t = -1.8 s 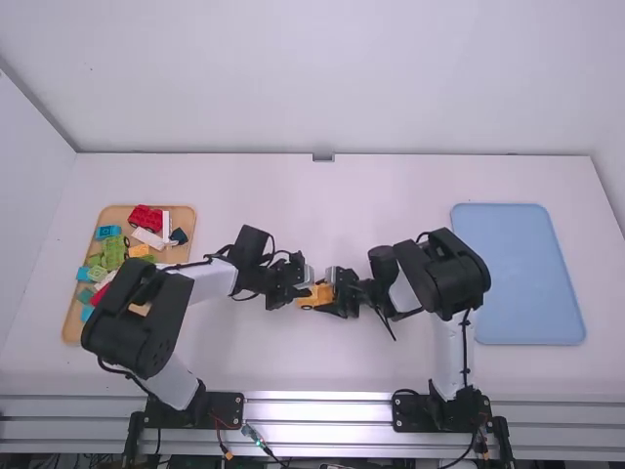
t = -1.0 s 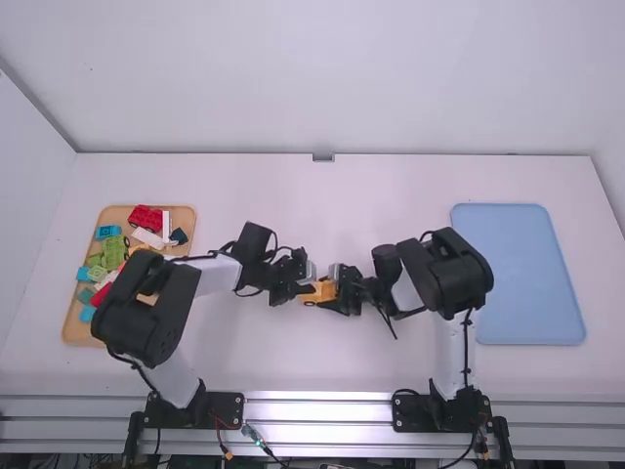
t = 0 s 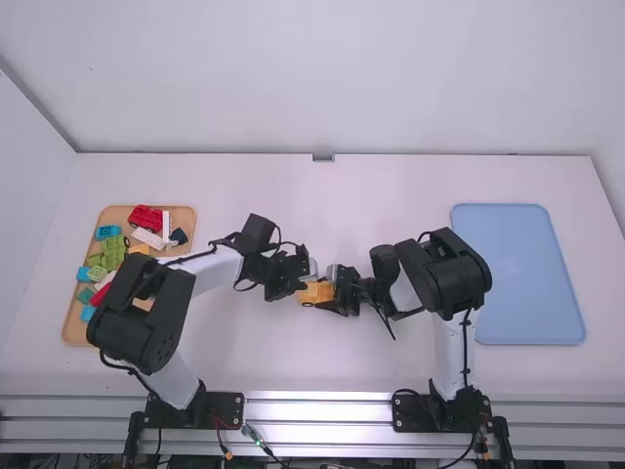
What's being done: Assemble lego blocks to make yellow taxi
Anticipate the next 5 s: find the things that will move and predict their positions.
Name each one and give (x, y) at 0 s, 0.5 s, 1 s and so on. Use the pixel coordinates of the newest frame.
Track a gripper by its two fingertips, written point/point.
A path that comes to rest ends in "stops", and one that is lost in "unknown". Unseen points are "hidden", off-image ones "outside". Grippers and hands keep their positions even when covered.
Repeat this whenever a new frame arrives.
robot's left gripper: (306, 287)/(306, 287) (314, 286)/(314, 286) (315, 293)/(315, 293) (315, 295)/(315, 295) (295, 251)/(297, 272) (226, 211)/(254, 229) (182, 226)/(212, 220) (149, 257)/(183, 237) (132, 254)/(169, 233) (110, 237)/(144, 214) (123, 252)/(140, 220)
robot's right gripper: (316, 304)/(317, 283) (315, 305)/(317, 284) (316, 306)/(317, 285) (315, 306)/(316, 286) (315, 306)/(316, 286) (314, 311)/(317, 276) (332, 305)/(345, 272) (350, 272)/(371, 237) (348, 258)/(372, 223) stops

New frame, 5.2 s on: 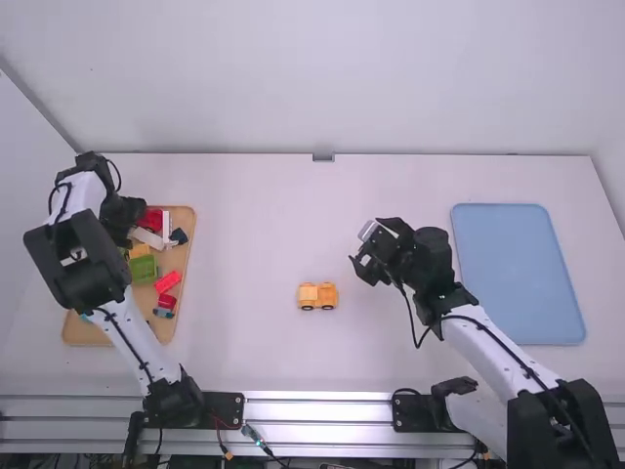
small yellow block: (139, 251) (139, 251) (139, 251) (139, 252) (140, 254) (140, 254) (141, 253) (145, 237) (154, 211) (178, 206) (247, 218)
robot's left gripper: (128, 246)/(139, 219) (141, 249)/(147, 230) (136, 250)/(144, 224) (133, 261)/(139, 236) (137, 263)/(141, 243) (142, 264)/(145, 248) (144, 261)/(146, 252) (145, 245)/(148, 236) (156, 215)/(162, 207) (154, 203)/(162, 196) (267, 220)/(273, 225)
robot's right gripper: (350, 255)/(375, 220) (350, 255)/(375, 220) (350, 255)/(375, 221) (350, 255)/(375, 220) (350, 255)/(375, 220) (350, 256)/(374, 221) (349, 256)/(374, 221) (349, 257)/(374, 221) (337, 238)/(365, 208) (306, 224)/(328, 195) (304, 213)/(306, 186)

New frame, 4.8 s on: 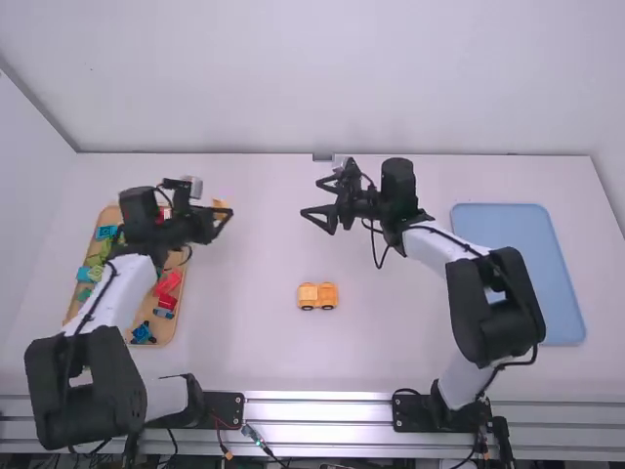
small yellow block: (220, 209) (288, 231) (291, 227) (294, 223) (296, 220) (294, 221) (321, 226) (349, 253) (356, 275) (354, 284) (354, 289)
robot's left gripper: (211, 208)/(219, 208) (290, 231)/(295, 239) (301, 229)/(303, 237) (302, 224)/(304, 232) (301, 222)/(304, 230) (301, 220)/(304, 232) (294, 216)/(305, 239) (281, 208)/(299, 229) stops
robot's right gripper: (303, 212)/(318, 184) (305, 224)/(299, 206) (304, 229)/(297, 209) (299, 228)/(295, 215) (298, 225)/(295, 216) (298, 225)/(295, 216) (309, 210)/(311, 205) (343, 251)/(353, 248) (361, 273)/(369, 281) (360, 289)/(363, 299) (356, 280)/(366, 315)

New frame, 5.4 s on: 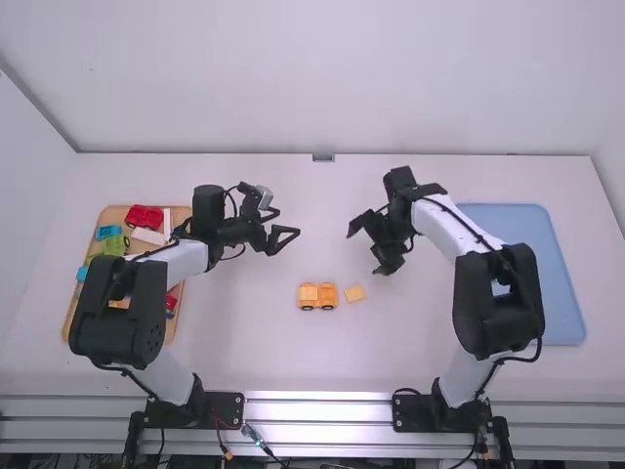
small yellow block: (355, 293) (355, 293) (355, 293) (355, 293) (355, 293) (353, 294) (351, 294) (341, 290) (330, 285) stops
robot's left gripper: (280, 211)/(298, 231) (268, 210)/(292, 221) (280, 220)/(298, 240) (301, 249)/(301, 287) (305, 260)/(305, 300) (304, 260)/(306, 300) (305, 264)/(306, 304) (314, 279)/(313, 317) (326, 280)/(324, 300) stops
robot's right gripper: (347, 235)/(372, 264) (350, 202)/(377, 178) (357, 262)/(352, 225) (358, 287)/(349, 248) (354, 304)/(351, 268) (355, 302)/(352, 283) (352, 298)/(351, 289) (343, 295)/(341, 286) (330, 288)/(329, 278) (334, 285)/(334, 276) (336, 290)/(336, 281)

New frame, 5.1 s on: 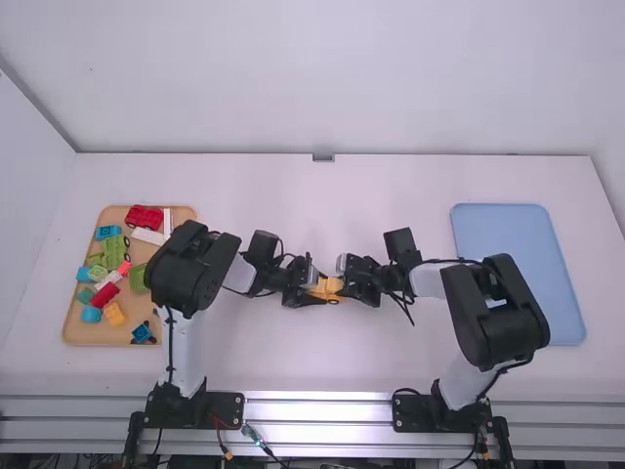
robot's left gripper: (327, 279)/(326, 300) (327, 280)/(325, 301) (326, 280)/(324, 300) (326, 280)/(325, 300) (326, 280)/(325, 301) (326, 280)/(325, 301) (323, 277)/(322, 297) (326, 278)/(325, 299) (327, 264)/(328, 298) (294, 247)/(302, 279) (164, 258)/(201, 252)
robot's right gripper: (337, 291)/(338, 282) (335, 293)/(336, 283) (331, 292)/(332, 280) (327, 300)/(328, 271) (330, 279)/(330, 279) (330, 282)/(330, 282) (327, 281)/(327, 281) (330, 268)/(334, 254) (353, 257)/(379, 230) (354, 252)/(381, 226) (351, 239)/(379, 212)

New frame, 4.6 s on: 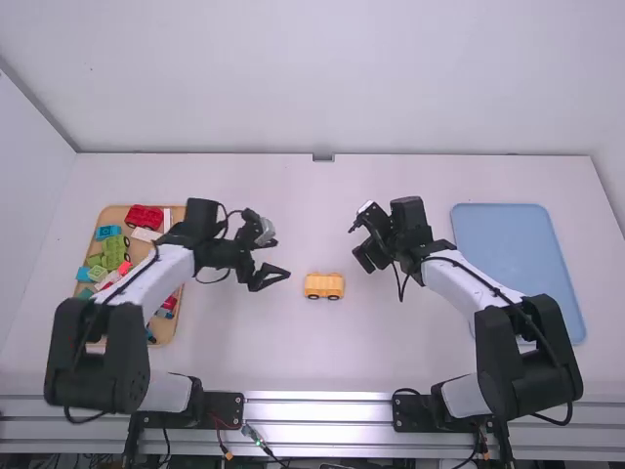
large yellow block: hidden (114, 314) (114, 314) (114, 314) (114, 314) hidden (272, 267) (277, 278) (278, 286) stops
robot's left gripper: (278, 243)/(290, 274) (141, 277)/(179, 261) (102, 330)/(137, 304) (107, 323)/(124, 310) (114, 317)/(123, 310) (146, 265)/(156, 261) (260, 262)/(264, 272) (275, 273)/(274, 284) (279, 283)/(277, 293) (284, 270)/(278, 306) (287, 270)/(278, 306)
robot's right gripper: (354, 250)/(380, 224) (351, 237)/(379, 210) (350, 225)/(378, 197) (349, 216)/(377, 188) (349, 216)/(377, 188) (349, 216)/(377, 188) (351, 220)/(380, 193) (349, 234)/(376, 208) (346, 239)/(373, 212) (346, 238)/(372, 211) (345, 247)/(369, 217)

